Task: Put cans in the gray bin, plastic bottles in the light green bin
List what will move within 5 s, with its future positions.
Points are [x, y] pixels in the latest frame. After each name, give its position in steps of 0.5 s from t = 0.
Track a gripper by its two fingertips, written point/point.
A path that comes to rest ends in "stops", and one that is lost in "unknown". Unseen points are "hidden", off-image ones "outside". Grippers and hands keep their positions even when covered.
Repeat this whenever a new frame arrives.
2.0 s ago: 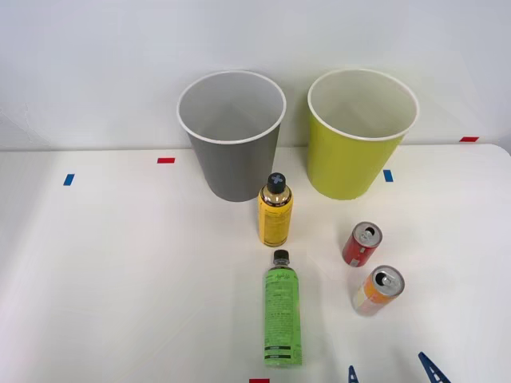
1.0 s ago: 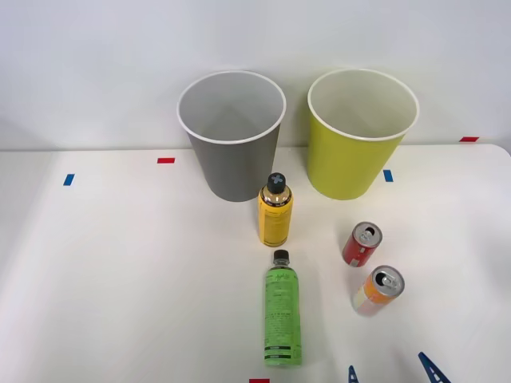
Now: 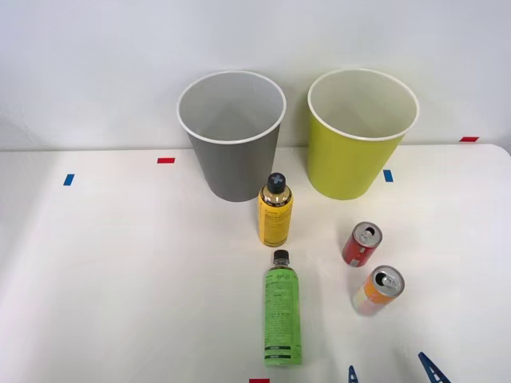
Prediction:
robot's right gripper: [355, 370]/[419, 358] [355, 370]/[419, 358] [355, 370]/[419, 358] [355, 370]/[419, 358] [355, 370]/[419, 358] [366, 361]/[433, 352] [373, 338]/[437, 335] [359, 311]/[420, 307] [341, 283]/[398, 278] [348, 275]/[405, 271] [354, 271]/[393, 269]

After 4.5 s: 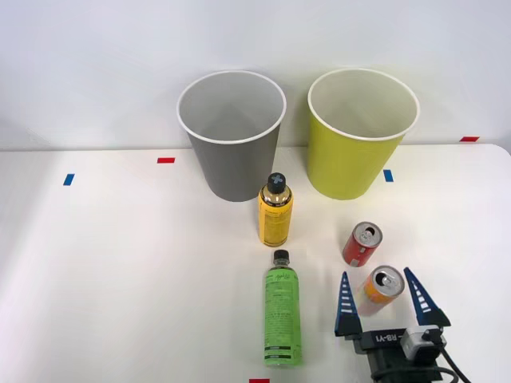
orange can: [378, 290] [378, 291] [378, 294] [378, 265] [357, 211] [327, 144] [296, 96] [267, 100] [238, 104] [228, 125] [229, 158]
robot's right gripper: [347, 275]/[405, 271] [356, 271]/[391, 269] [374, 275]/[375, 274] [372, 252]/[373, 252] [374, 178]/[375, 178] [334, 104]/[336, 104] [281, 52]/[282, 52] [234, 29]/[235, 29] [211, 39]/[228, 35] [190, 41]/[245, 24] [226, 49]/[282, 29]

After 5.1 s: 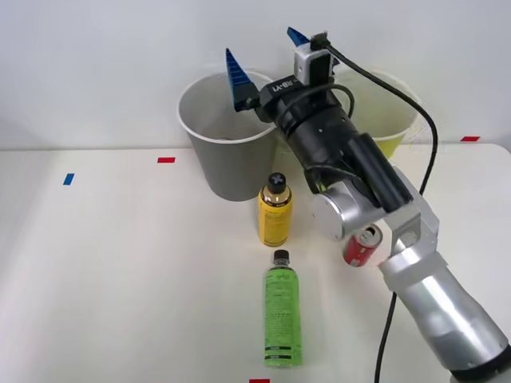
robot's right gripper: [232, 52]/[289, 32] [283, 79]/[347, 61] [346, 145]/[414, 130] [410, 215]/[482, 214] [436, 252]/[509, 262] [433, 268]/[500, 280] [421, 302]/[488, 310] [392, 339]/[461, 340] [377, 370]/[444, 368] [367, 373]/[433, 371] [367, 373]/[433, 371]

